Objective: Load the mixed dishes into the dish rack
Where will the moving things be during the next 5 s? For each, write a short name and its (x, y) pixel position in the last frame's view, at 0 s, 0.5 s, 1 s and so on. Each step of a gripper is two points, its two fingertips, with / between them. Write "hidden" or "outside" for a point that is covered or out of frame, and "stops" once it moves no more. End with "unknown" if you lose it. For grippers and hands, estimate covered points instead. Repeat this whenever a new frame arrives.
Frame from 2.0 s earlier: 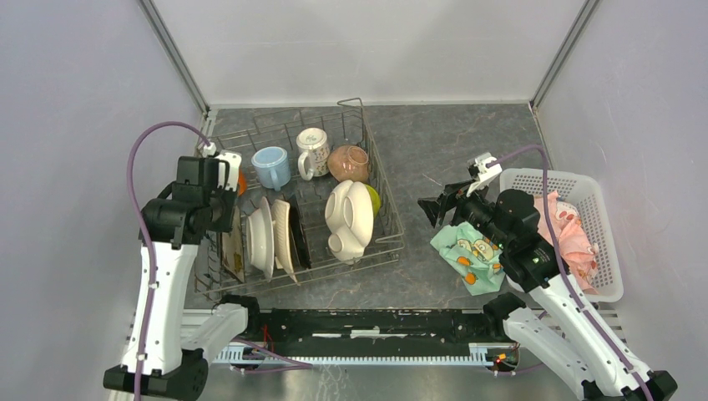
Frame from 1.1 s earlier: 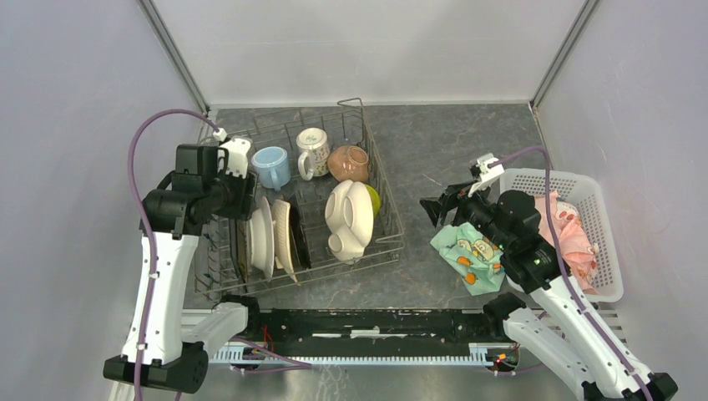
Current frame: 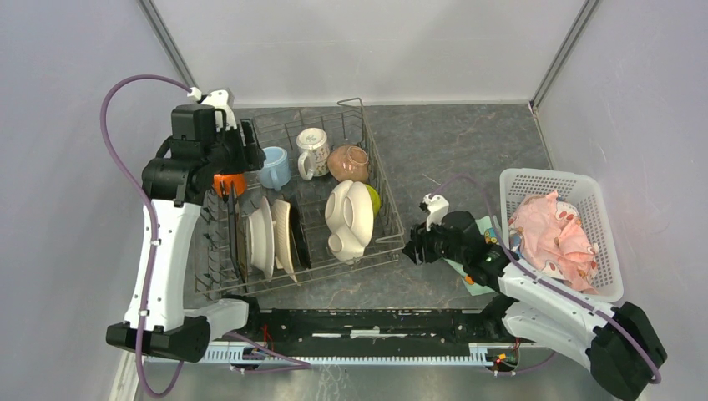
cream divided plate: (348, 220) (342, 222) (321, 230) (321, 230) (321, 230) (321, 230) (314, 230) (307, 230) (305, 229) (308, 230) (320, 230)
wire dish rack: (295, 202) (290, 201) (275, 199) stops
orange mug: (229, 181) (226, 175) (222, 168) stops
lime green bowl: (362, 203) (357, 205) (342, 215) stops
white deep plate: (260, 238) (253, 237) (231, 234) stops
tan plate: (283, 239) (275, 239) (252, 239) stops
dark red plate: (299, 231) (292, 232) (272, 234) stops
dark olive plate: (234, 239) (229, 237) (210, 235) stops
robot's left gripper: (237, 158)/(263, 155) (243, 129)/(269, 127) (284, 145)/(307, 149) (305, 186)/(327, 194) (328, 205)/(352, 217) (322, 208)/(341, 216) (311, 208)/(329, 214) (299, 212)/(311, 216) (300, 208)/(310, 212) (302, 197)/(310, 200) (291, 185)/(309, 191)
robot's right gripper: (402, 249)/(415, 242) (387, 262)/(402, 255) (368, 266)/(386, 256) (376, 247)/(400, 235) (390, 245)/(415, 233) (396, 243)/(422, 232) (396, 245)/(422, 233) (397, 245)/(424, 234) (397, 247)/(423, 235) (395, 247)/(421, 234) (393, 241)/(420, 227)

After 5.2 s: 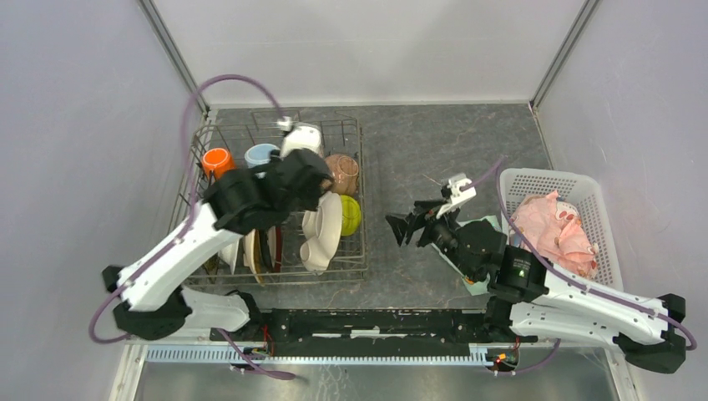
cream divided plate: (321, 230) (321, 230) (321, 230) (320, 230) (318, 230) (316, 230) (312, 228) (308, 227) stops
robot's left gripper: (287, 184)/(311, 189) (265, 171)/(288, 169) (257, 160)/(280, 156) (252, 172)/(277, 167) (251, 177)/(276, 172) (251, 181)/(277, 176) (249, 186)/(274, 181) (245, 184)/(271, 178) (243, 169)/(270, 163) (248, 191)/(274, 185) (250, 190)/(276, 184)
robot's right gripper: (385, 214)/(413, 202) (329, 202)/(355, 193) (312, 203)/(336, 200) (322, 206)/(348, 202) (311, 214)/(335, 210) (309, 223)/(323, 220) (307, 226)/(308, 226) (306, 223)/(306, 223) (307, 223)/(307, 223) (300, 215)/(301, 215) (292, 216)/(293, 216)

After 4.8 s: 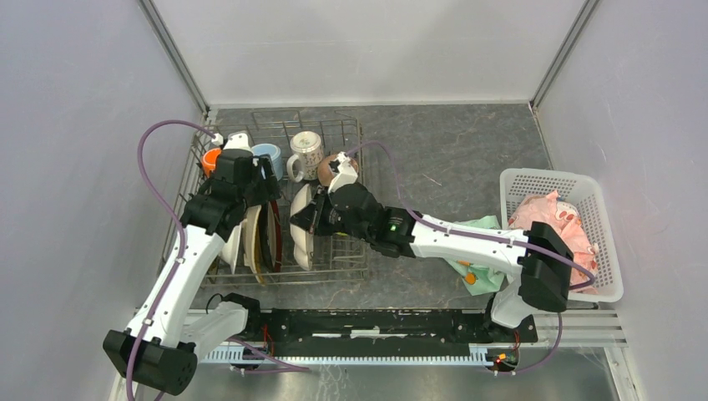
cream divided plate: (302, 227) (307, 226) (307, 217) (302, 201) (296, 210) (291, 212) (288, 223) (288, 223) (288, 224) (289, 226) (290, 230)
robot's left gripper: (250, 190)/(276, 184) (249, 190)/(275, 183) (247, 189)/(273, 183) (234, 159)/(262, 151) (218, 143)/(247, 133) (215, 144)/(245, 133) (212, 145)/(241, 134) (213, 147)/(242, 136) (211, 148)/(241, 137) (211, 148)/(241, 138) (217, 153)/(247, 143)
robot's right gripper: (295, 215)/(296, 215) (298, 219)/(298, 219) (310, 203)/(311, 203) (299, 191)/(299, 191) (294, 207)/(295, 207) (287, 207)/(288, 207) (285, 218)/(285, 218) (284, 221)/(285, 221) (279, 221)/(280, 221) (282, 227)/(283, 227) (280, 232)/(283, 232)

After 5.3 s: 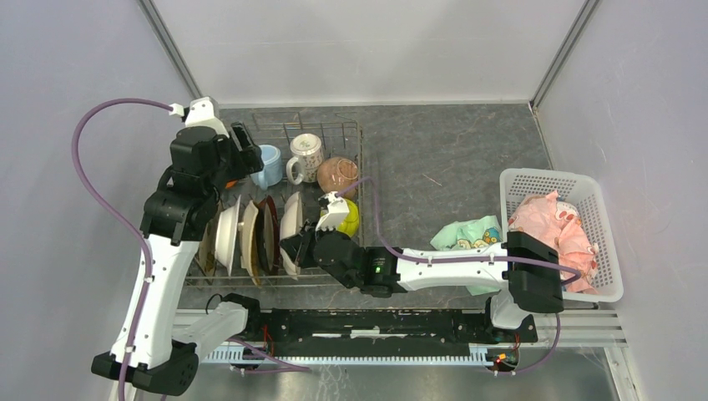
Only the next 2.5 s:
robot's left gripper: (230, 156)/(258, 149) (256, 176)/(280, 172) (254, 168)/(279, 164) (266, 159)/(295, 162) (276, 170)/(301, 176) (271, 186)/(296, 192)
robot's right gripper: (283, 243)/(286, 242) (278, 257)/(293, 252) (287, 243)/(318, 228) (342, 217)/(376, 201) (420, 209)/(456, 200) (436, 206)/(471, 199)

